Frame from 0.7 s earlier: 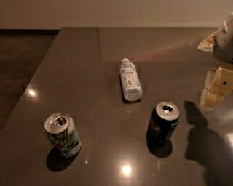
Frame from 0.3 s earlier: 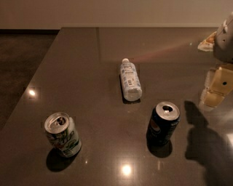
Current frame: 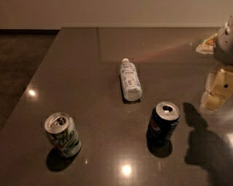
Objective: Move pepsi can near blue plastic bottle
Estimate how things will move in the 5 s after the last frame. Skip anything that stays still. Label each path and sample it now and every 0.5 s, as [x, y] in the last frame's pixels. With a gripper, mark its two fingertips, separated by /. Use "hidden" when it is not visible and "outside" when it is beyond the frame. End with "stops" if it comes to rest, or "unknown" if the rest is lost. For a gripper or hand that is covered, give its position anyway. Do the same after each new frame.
dark blue pepsi can: [163, 124] [163, 124] [163, 124] [163, 124] [163, 124] [163, 120] [161, 109] [159, 97] [158, 90] [155, 89] [152, 89]
robot gripper: [197, 50]/[202, 110] [186, 62]/[195, 126] [176, 73]/[186, 135] [166, 82]/[176, 142] [155, 92]/[166, 148] [154, 99]/[159, 131] [153, 91]/[157, 117] [152, 78]/[154, 103] [151, 72]/[153, 94] [149, 73]/[150, 94] [145, 72]/[146, 93]

